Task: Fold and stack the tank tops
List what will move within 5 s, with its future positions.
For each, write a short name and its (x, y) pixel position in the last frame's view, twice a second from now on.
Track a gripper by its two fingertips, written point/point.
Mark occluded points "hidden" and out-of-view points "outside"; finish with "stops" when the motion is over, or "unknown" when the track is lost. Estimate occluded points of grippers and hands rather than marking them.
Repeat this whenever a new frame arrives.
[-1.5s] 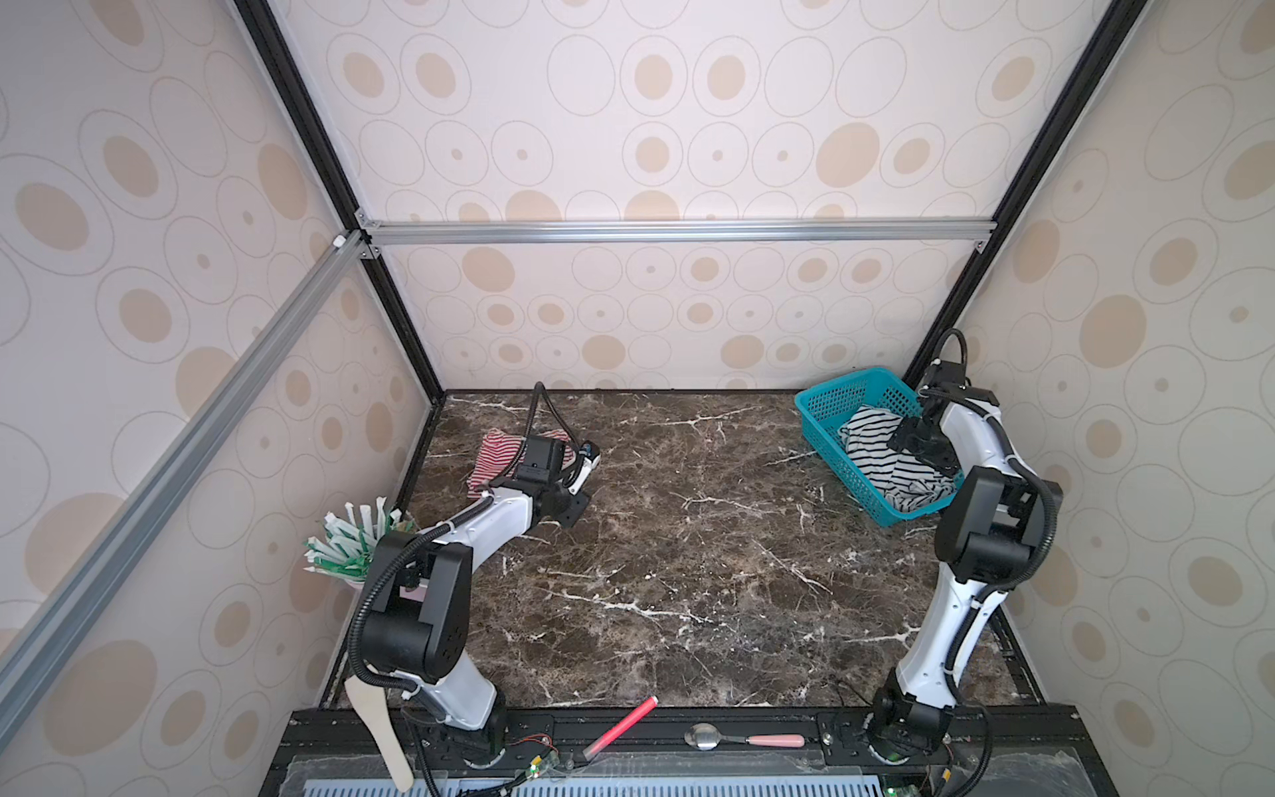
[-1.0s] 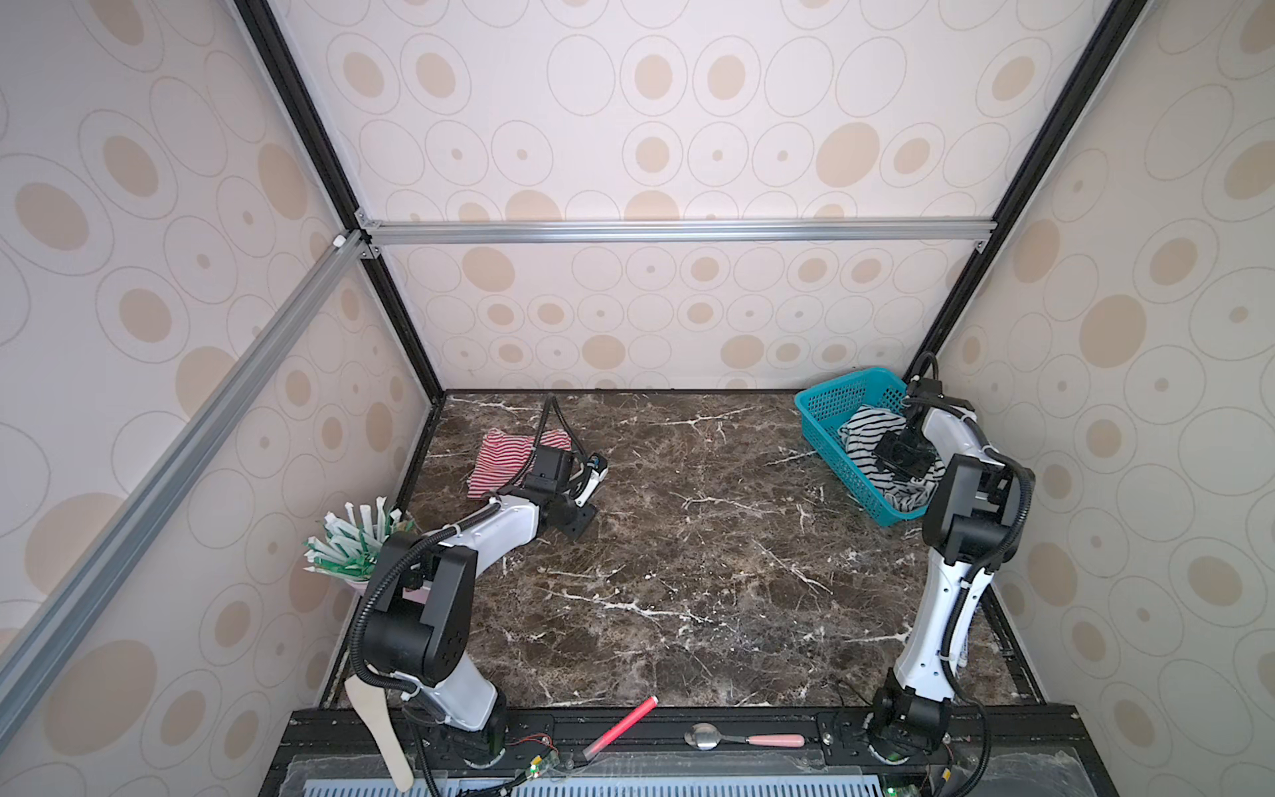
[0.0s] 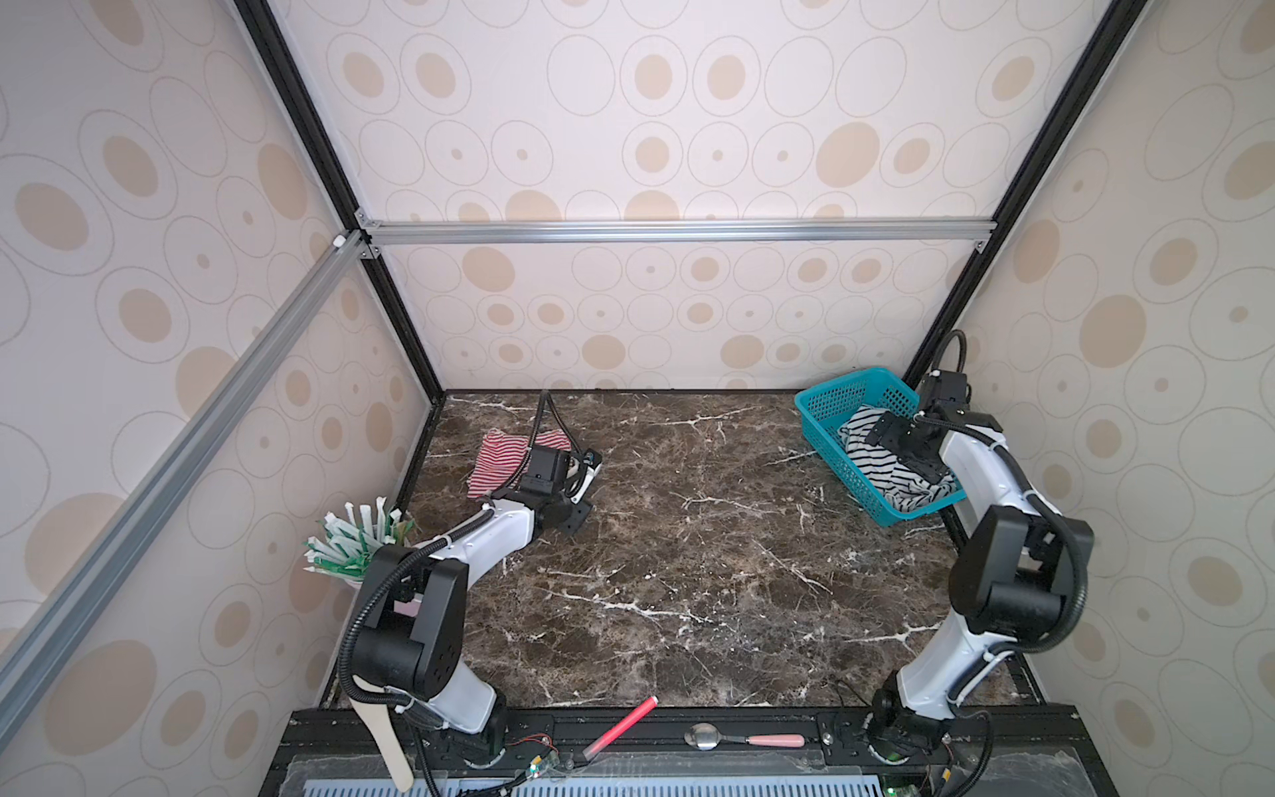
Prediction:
black-and-white striped tank top: (892, 458) (892, 462) (892, 466) (855, 430) (738, 459) (667, 528) (671, 524) (673, 520) (668, 524) (659, 534) (649, 540)
left gripper: (576, 530)/(566, 526) (576, 534)/(566, 530) (576, 538)/(566, 534) (576, 538)/(566, 534) (576, 538)/(566, 534) (582, 542)/(572, 539) (614, 546)/(605, 543) (628, 534)/(620, 530) (621, 516)/(612, 512) (607, 504)/(597, 501) (594, 596)/(580, 604)
right gripper: (871, 432)/(881, 448) (877, 444)/(885, 455) (883, 456)/(889, 462) (863, 418)/(867, 424) (745, 440)/(749, 446) (663, 507)/(667, 519) (698, 536)/(704, 554) (710, 556)/(715, 568) (662, 571)/(667, 579) (597, 590)/(603, 599) (679, 534)/(687, 552)

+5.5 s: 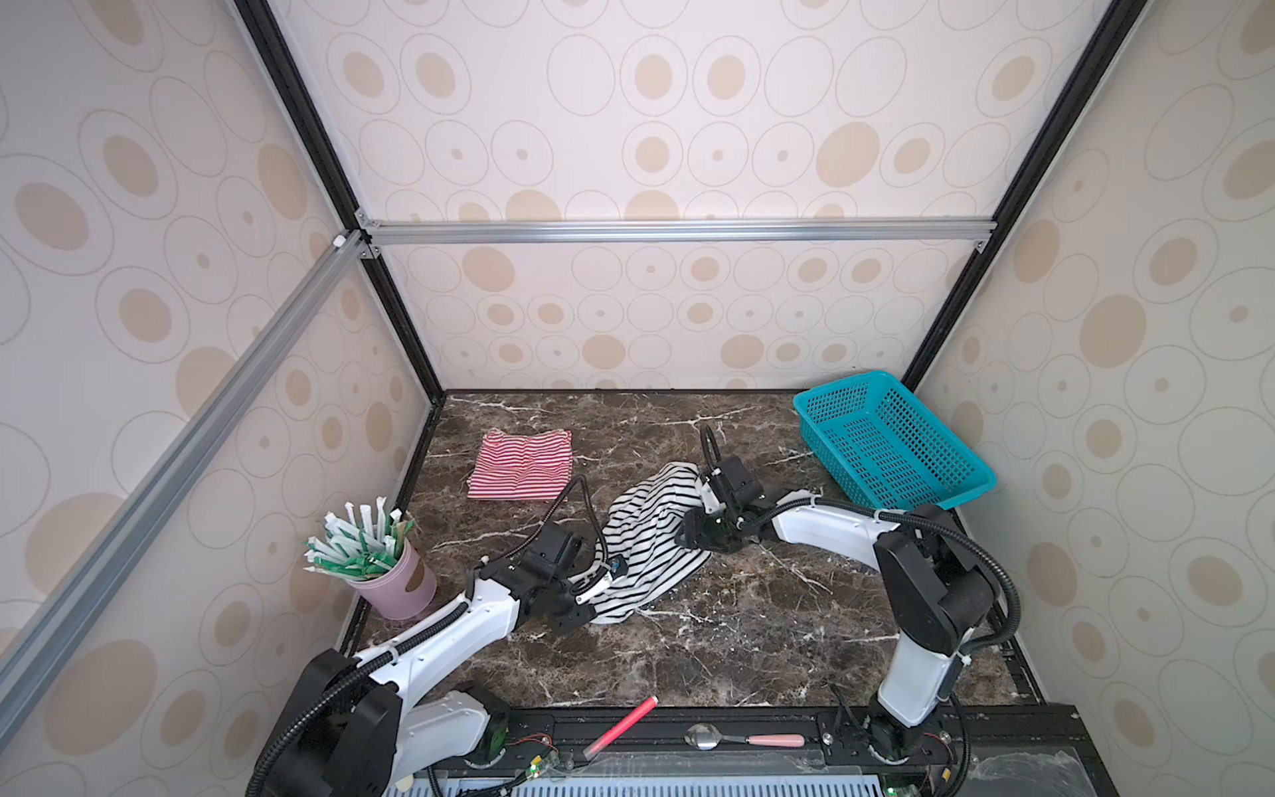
left gripper: (588, 620)/(570, 632) (592, 624)/(576, 634) (606, 632)/(592, 642) (603, 617)/(593, 623) (594, 604)/(588, 608) (592, 604)/(586, 608) (586, 599)/(580, 603) (586, 586)/(581, 590) (586, 573)/(581, 577) stops
right gripper: (677, 528)/(685, 544) (701, 512)/(705, 520) (693, 520)/(697, 528) (695, 535)/(699, 544) (701, 547)/(705, 557) (697, 550)/(701, 559) (700, 549)/(704, 561) (706, 548)/(711, 563) (713, 546)/(719, 565) (716, 564)/(723, 581) (697, 554)/(704, 568)

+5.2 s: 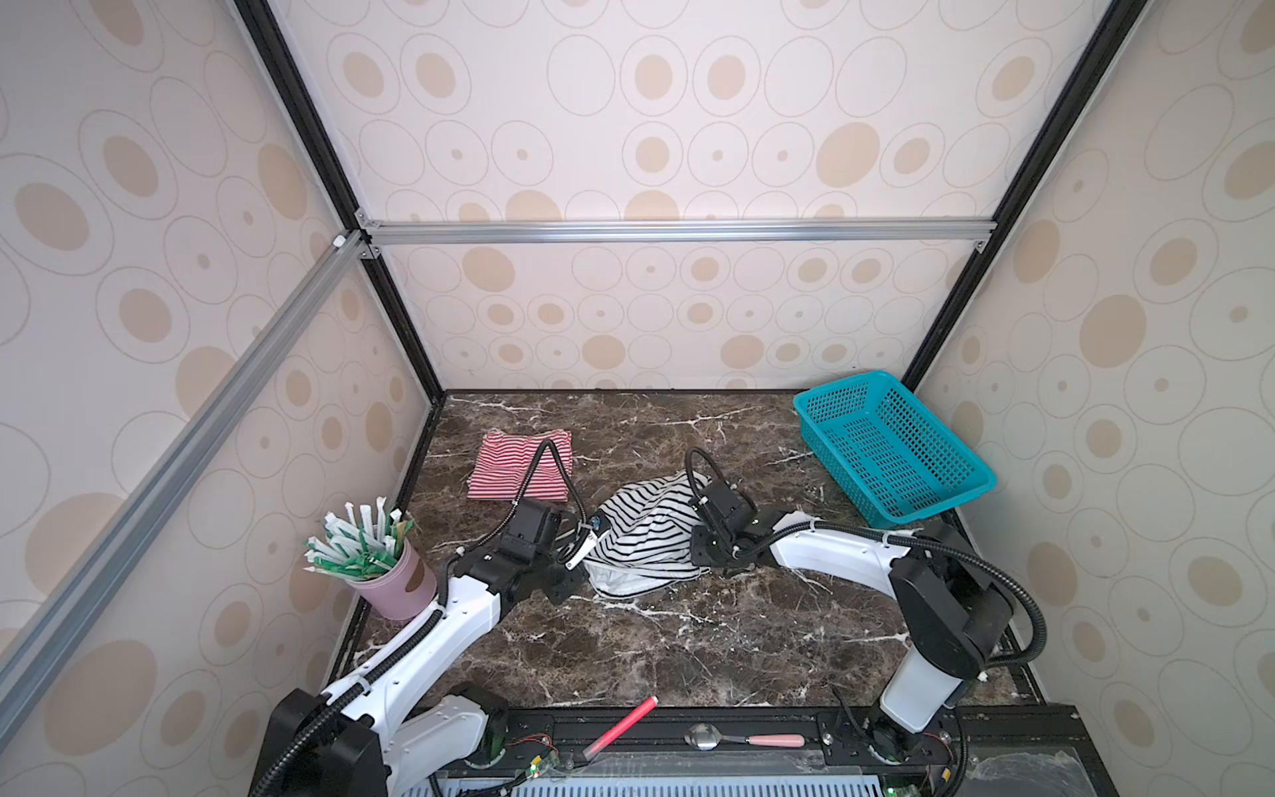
black-and-white striped tank top: (655, 532) (657, 531) (658, 531) (662, 532) (669, 539) (675, 546) stops
right gripper: (693, 548)/(699, 560) (701, 542)/(707, 552) (710, 536)/(714, 545) (721, 539)/(725, 547) (739, 559)/(743, 567) (757, 580)/(761, 588) (761, 578)/(765, 586) (757, 582)/(762, 592) (754, 592)/(760, 604) stops

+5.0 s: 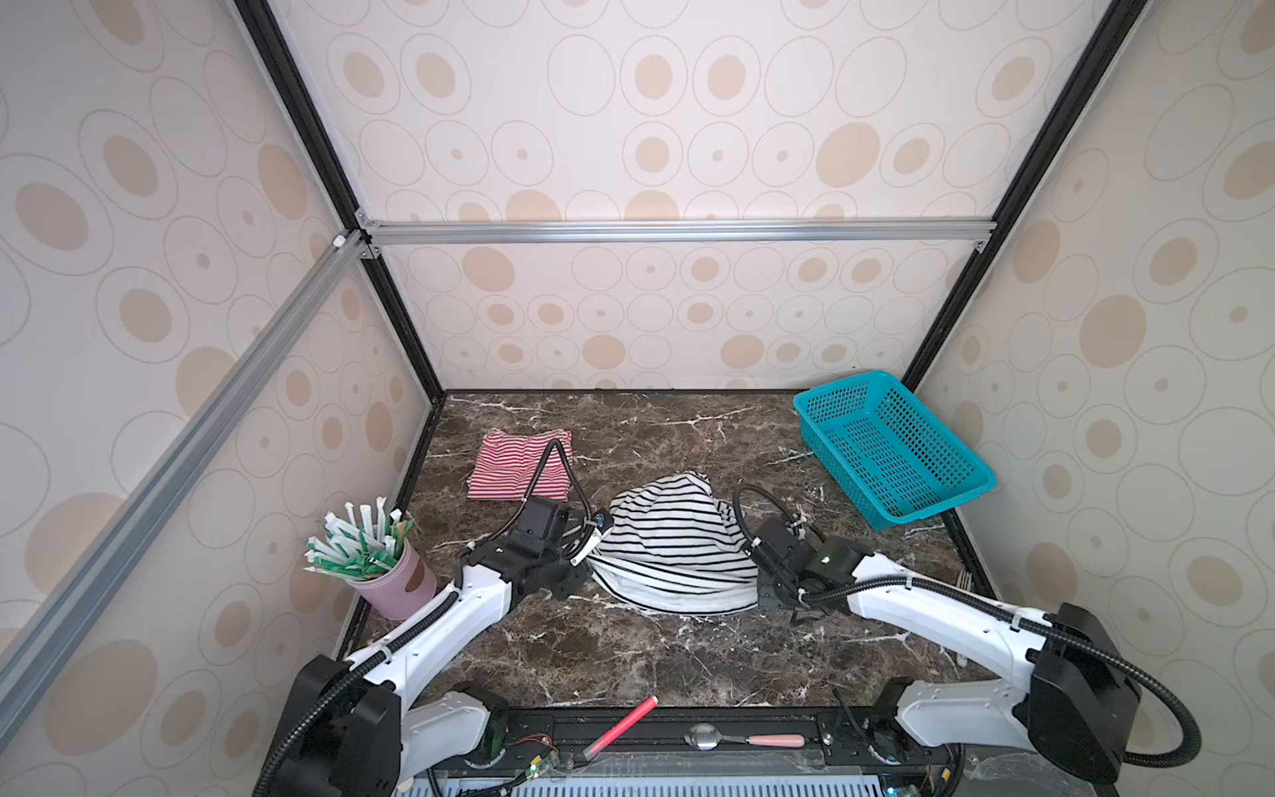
black-and-white striped tank top: (677, 548) (691, 494) (693, 486) (705, 463) (710, 349) (688, 402) (685, 469) (687, 498) (689, 519) (690, 528) (691, 530)
left gripper: (588, 568)/(584, 572) (570, 436)/(566, 442) (526, 397)/(522, 402) (565, 353)/(561, 359) (586, 285)/(582, 291) (580, 419)/(576, 425) (573, 523)/(569, 529) (572, 564)/(568, 570) (573, 594)/(569, 600) (573, 605)/(563, 614) (599, 595)/(581, 603)
right gripper: (759, 596)/(763, 602) (807, 460)/(807, 468) (865, 399)/(867, 407) (857, 344)/(858, 351) (834, 288)/(835, 296) (798, 406)/(800, 412) (791, 518)/(793, 526) (792, 571)/(795, 579) (794, 611)/(798, 619) (798, 622)/(806, 637) (790, 609)/(800, 626)

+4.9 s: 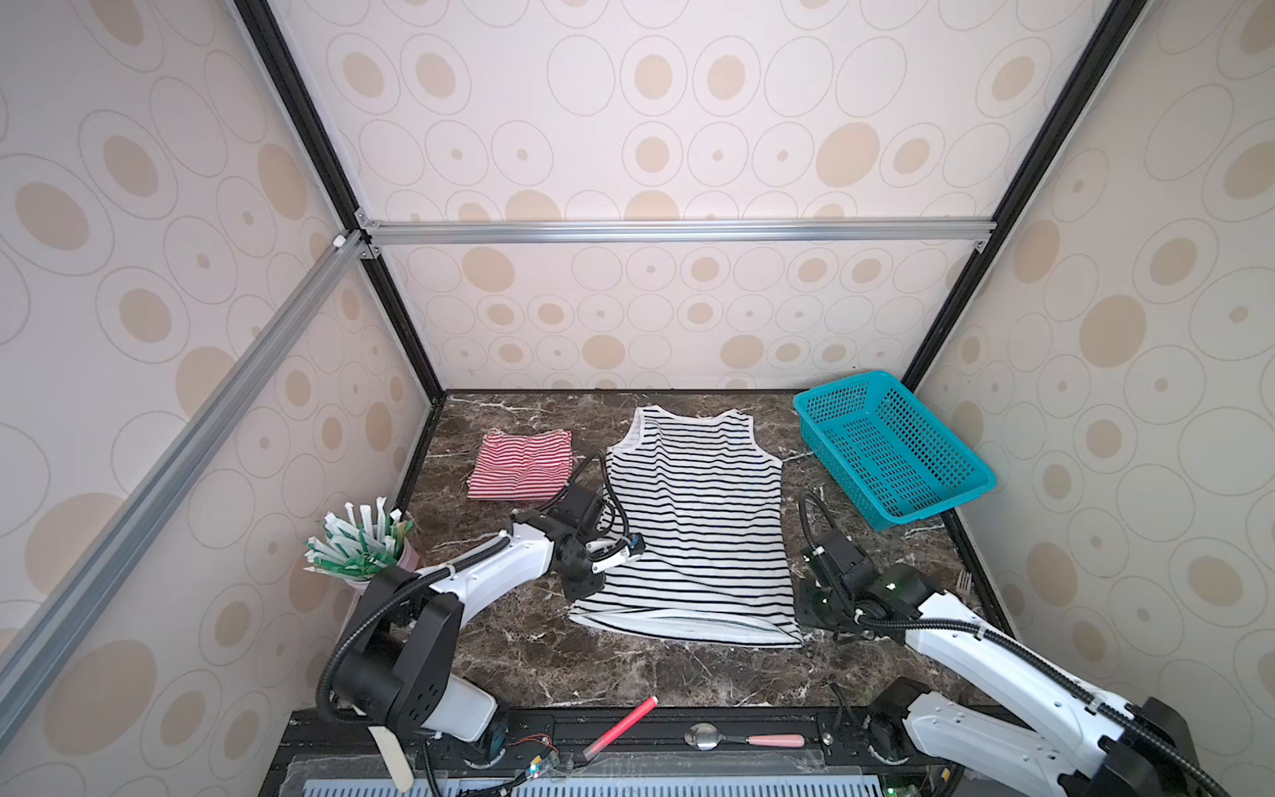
black-and-white striped tank top: (691, 530) (691, 530) (691, 529) (691, 528) (690, 528) (691, 532) (697, 544) (697, 548) (704, 549) (721, 562) (721, 571)
left gripper: (596, 592)/(578, 600) (613, 609)/(593, 615) (618, 622)/(598, 628) (614, 633)/(596, 638) (618, 617)/(600, 621) (625, 607)/(606, 611) (636, 600)/(616, 607) (637, 537)/(620, 544) (640, 532)/(626, 538) (657, 574)/(641, 580) (657, 543)/(641, 551)
right gripper: (795, 608)/(805, 626) (772, 615)/(782, 630) (768, 624)/(777, 637) (775, 634)/(784, 646) (772, 630)/(780, 642) (775, 617)/(784, 629) (779, 597)/(788, 609) (739, 601)/(749, 613) (753, 587)/(763, 599) (798, 551)/(807, 563) (786, 568)/(796, 580)

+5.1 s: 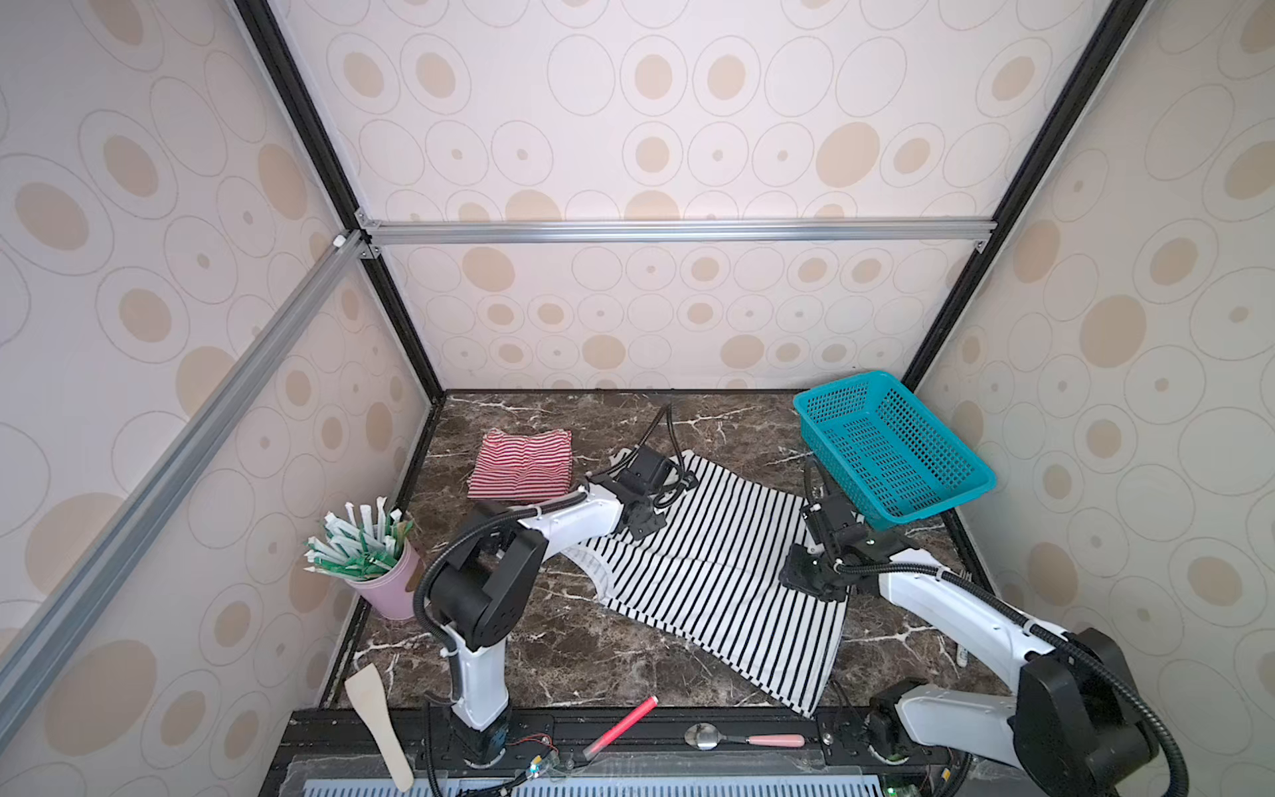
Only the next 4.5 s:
black-and-white striped tank top: (719, 572) (717, 570) (703, 544) stops
left gripper: (655, 530)/(640, 538) (645, 520)/(632, 526) (626, 536)/(612, 542) (628, 539)/(612, 547) (635, 581)/(615, 591) (631, 596)/(612, 606) (630, 597)/(612, 606) (631, 605)/(614, 612) (635, 620)/(618, 624) (633, 633)/(617, 637)
right gripper: (781, 576)/(791, 588) (789, 602)/(799, 614) (781, 550)/(791, 562) (791, 547)/(801, 559) (817, 618)/(827, 632) (821, 630)/(831, 642) (821, 632)/(828, 642) (820, 626)/(826, 634) (817, 608)/(823, 616) (821, 599)/(827, 607)

